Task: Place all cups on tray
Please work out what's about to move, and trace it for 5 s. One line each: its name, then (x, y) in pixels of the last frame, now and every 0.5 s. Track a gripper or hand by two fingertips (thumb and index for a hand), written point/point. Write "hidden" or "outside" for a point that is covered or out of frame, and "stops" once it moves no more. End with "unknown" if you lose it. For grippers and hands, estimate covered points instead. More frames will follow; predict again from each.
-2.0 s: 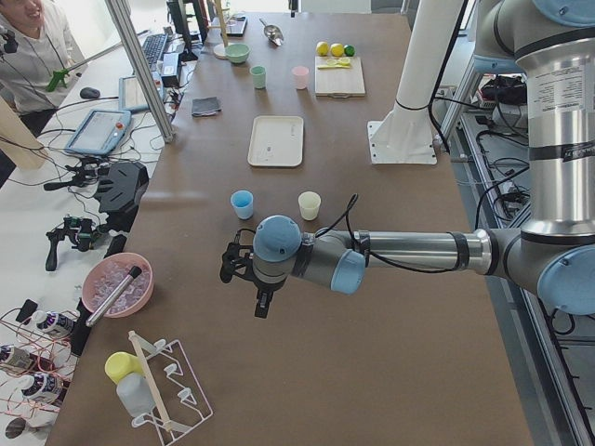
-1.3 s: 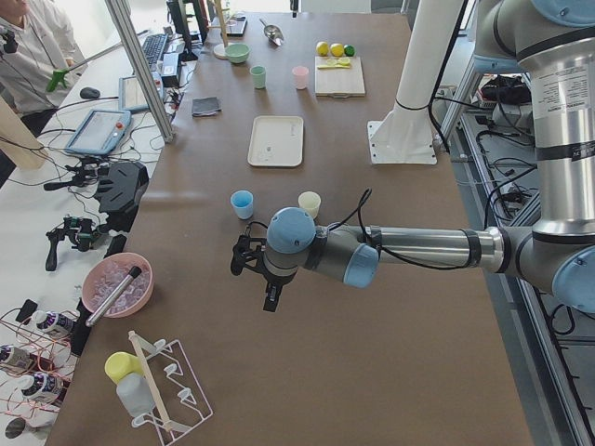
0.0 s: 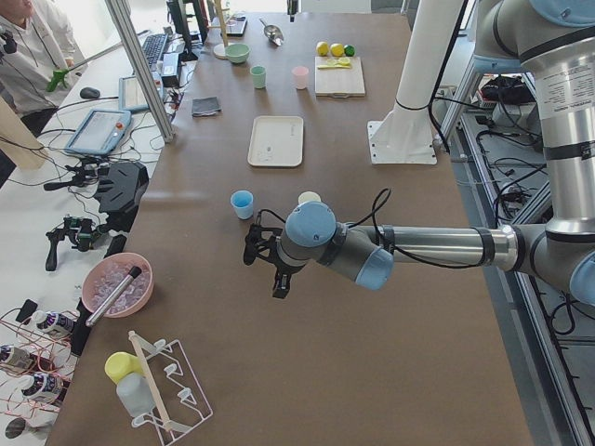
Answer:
pink cup: (300, 77) (300, 77) (300, 77) (300, 77) (299, 79) (298, 81) (290, 92) (284, 100) hidden hidden hidden
cream cup: (310, 205) (310, 205) (310, 205) (310, 205) (310, 205) (310, 205) (310, 205) (308, 200) (301, 182) (294, 163) (290, 156)
robot's left gripper: (276, 289)/(283, 256) (278, 289)/(285, 257) (277, 288)/(283, 256) (277, 286)/(283, 254) (282, 266)/(284, 235) (290, 237)/(289, 210) (300, 227)/(301, 205) (308, 218)/(309, 200) (305, 209)/(305, 206) (295, 176)/(295, 175) (281, 155)/(281, 155)
robot's right gripper: (293, 26)/(290, 20) (292, 44)/(291, 39) (298, 66)/(296, 60) (300, 74)/(299, 69) (303, 76)/(303, 75) (299, 79)/(299, 79) (289, 89)/(289, 89) (285, 102)/(285, 102) (287, 109)/(287, 109) stops

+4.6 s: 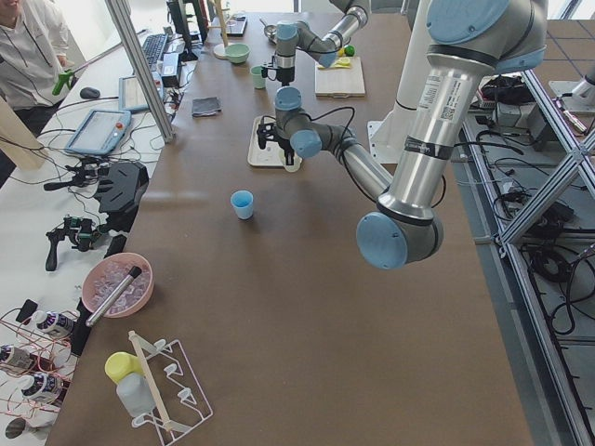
green cup: (258, 77) (258, 77) (258, 77) (258, 77) (258, 77) (258, 77) (259, 81) (261, 91) (262, 101) (265, 108) (268, 113)
cream cup: (292, 159) (289, 155) (286, 152) (283, 148) stops
blue cup: (243, 204) (243, 204) (243, 204) (243, 204) (243, 204) (243, 204) (243, 204) (243, 204) (243, 204) (243, 195) (245, 179)
person's hand: outside outside outside (16, 94)/(19, 98) (18, 63)/(23, 67) (20, 30)/(27, 32) (21, 10)/(30, 11) outside outside outside outside
robot's left gripper: (290, 167)/(290, 166) (280, 153)/(280, 153) (280, 151)/(280, 148) (274, 152)/(274, 137) (256, 158)/(259, 141) (252, 162)/(256, 145) (237, 189)/(245, 171) (233, 217)/(241, 200) (234, 221)/(240, 206) (239, 220)/(244, 206) (240, 200)/(240, 199)
robot's right gripper: (286, 112)/(286, 112) (285, 112)/(286, 108) (272, 90)/(273, 83) (260, 69)/(261, 61) (259, 69)/(260, 60) (261, 73)/(263, 64) (263, 74)/(263, 73) (258, 80)/(258, 80) (263, 98)/(263, 98) (269, 105)/(269, 105) (273, 110)/(273, 109)

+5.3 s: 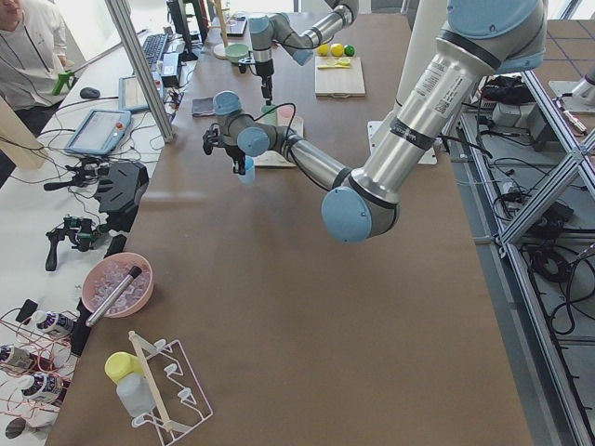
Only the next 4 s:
blue cup: (245, 169) (255, 153) (261, 141) hidden hidden (262, 145) stops
robot's left gripper: (243, 174)/(243, 174) (255, 151)/(255, 150) (260, 145)/(260, 144) (244, 163)/(246, 147) (223, 203)/(230, 182) (220, 264)/(233, 238) (246, 303)/(257, 272) (256, 312)/(264, 280) (255, 311)/(263, 280)
robot's right gripper: (270, 108)/(271, 104) (261, 94)/(264, 87) (261, 89)/(263, 81) (255, 78)/(258, 71) (255, 57)/(255, 49) (268, 33)/(267, 25) (285, 23)/(282, 16) (289, 17)/(287, 9) (290, 17)/(288, 9)

